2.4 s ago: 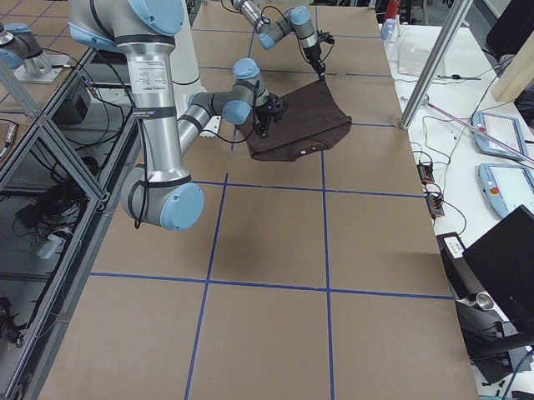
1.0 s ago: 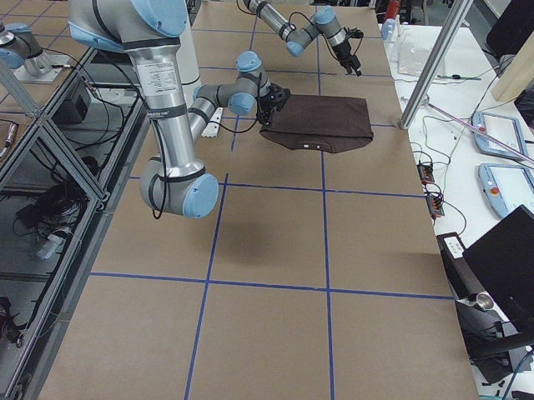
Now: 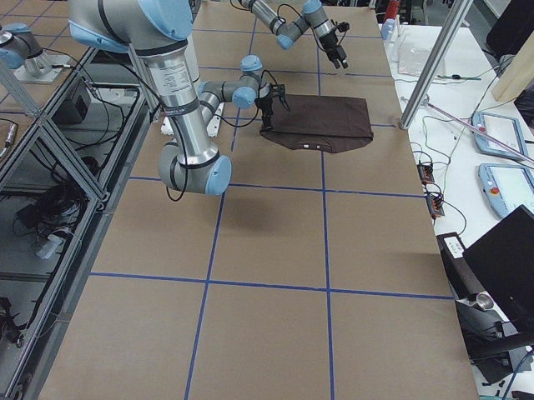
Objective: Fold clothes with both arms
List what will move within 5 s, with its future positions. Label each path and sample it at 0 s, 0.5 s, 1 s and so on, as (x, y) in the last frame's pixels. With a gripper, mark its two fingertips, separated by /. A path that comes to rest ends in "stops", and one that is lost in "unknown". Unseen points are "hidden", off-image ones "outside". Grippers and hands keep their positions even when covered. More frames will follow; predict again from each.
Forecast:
robot's right gripper: (271, 116)/(271, 130) (267, 123)/(269, 136) (268, 137)/(273, 148) (268, 138)/(272, 150) (272, 126)/(268, 138) (271, 125)/(265, 133) (274, 126)/(267, 134) (276, 127)/(266, 137) (274, 130)/(265, 139) (272, 131)/(266, 138) (270, 134)/(267, 137)

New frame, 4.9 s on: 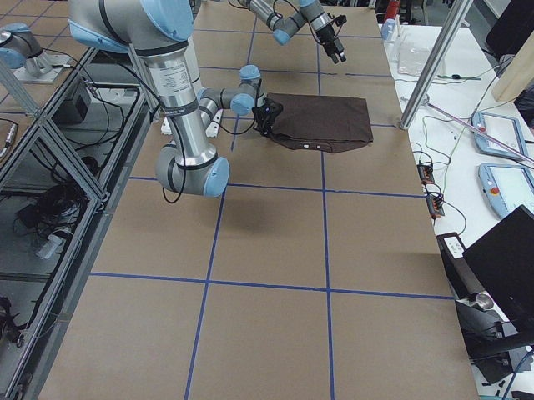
dark brown t-shirt: (318, 123) (316, 123) (314, 123) (313, 123) (312, 123) (312, 123) (312, 123) (312, 123) (311, 123) (310, 123) (303, 123)
robot's left gripper: (337, 63)/(343, 62) (337, 63)/(343, 62) (331, 63)/(338, 60) (304, 73)/(313, 71) (272, 84)/(281, 86) (262, 89)/(269, 93) (259, 92)/(265, 95) (258, 94)/(263, 97) (260, 96)/(262, 97) (260, 95)/(260, 95) (254, 83)/(254, 83)
robot's right gripper: (270, 134)/(267, 137) (268, 133)/(267, 134) (264, 126)/(263, 126) (261, 124)/(261, 125) (261, 123)/(260, 124) (261, 123)/(260, 124) (261, 123)/(260, 124) (260, 123)/(260, 123) (260, 122)/(260, 123) (260, 123)/(259, 124) (252, 121)/(252, 122)

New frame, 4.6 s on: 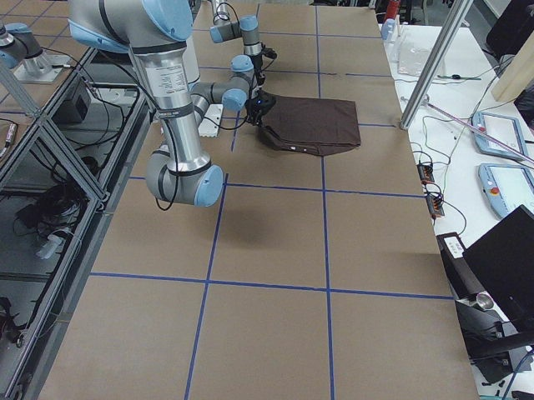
dark brown t-shirt: (310, 123) (301, 122) (296, 122) (302, 121) (308, 121) (313, 122) (319, 125) stops
robot's left gripper: (259, 93)/(259, 93) (252, 79)/(252, 79) (256, 73)/(256, 73) (281, 68)/(281, 68) (301, 73)/(301, 73) (319, 79)/(319, 79) (335, 80)/(340, 83) (332, 68)/(339, 73) (322, 71)/(328, 73) (311, 96)/(312, 96) (315, 106)/(315, 106)
robot's right gripper: (260, 125)/(259, 126) (250, 119)/(249, 120) (259, 113)/(258, 114) (289, 112)/(288, 113) (308, 116)/(307, 117) (323, 120)/(322, 120) (356, 129)/(351, 136) (370, 139)/(363, 155) (362, 137)/(356, 154) (349, 129)/(343, 145) (346, 126)/(340, 143)

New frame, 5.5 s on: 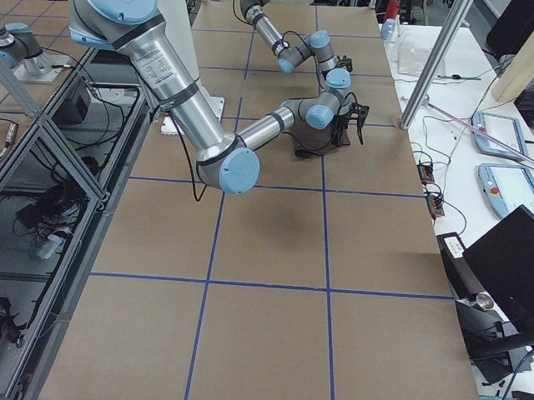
robot's left gripper: (342, 103)/(342, 103) (365, 89)/(365, 89) (358, 82)/(358, 82) (347, 73)/(347, 73) (345, 72)/(345, 72) (345, 72)/(345, 72) (339, 65)/(339, 65) (332, 31)/(332, 31) outside outside outside
robot's right gripper: (344, 129)/(338, 146) (341, 129)/(334, 146) (321, 117)/(314, 131) (315, 126)/(315, 126) (336, 135)/(336, 135) (374, 144)/(374, 144) (396, 166)/(396, 166) (398, 223)/(398, 223) (352, 250)/(352, 251) (331, 257)/(332, 272) (315, 249)/(319, 279)

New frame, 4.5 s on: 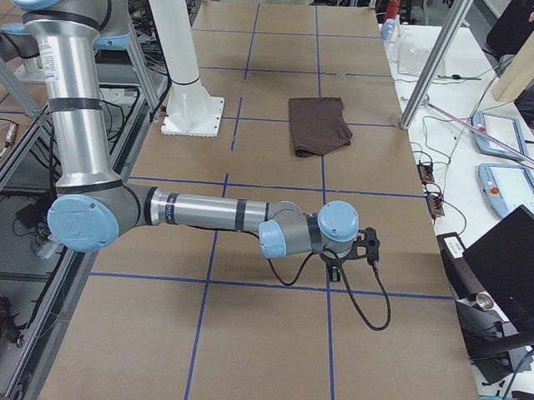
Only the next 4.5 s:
robot's right gripper: (331, 257)/(332, 272) (315, 249)/(320, 280) (302, 249)/(305, 280) (294, 253)/(296, 284) (291, 251)/(293, 281) (292, 245)/(296, 274) (289, 241)/(293, 271) stops

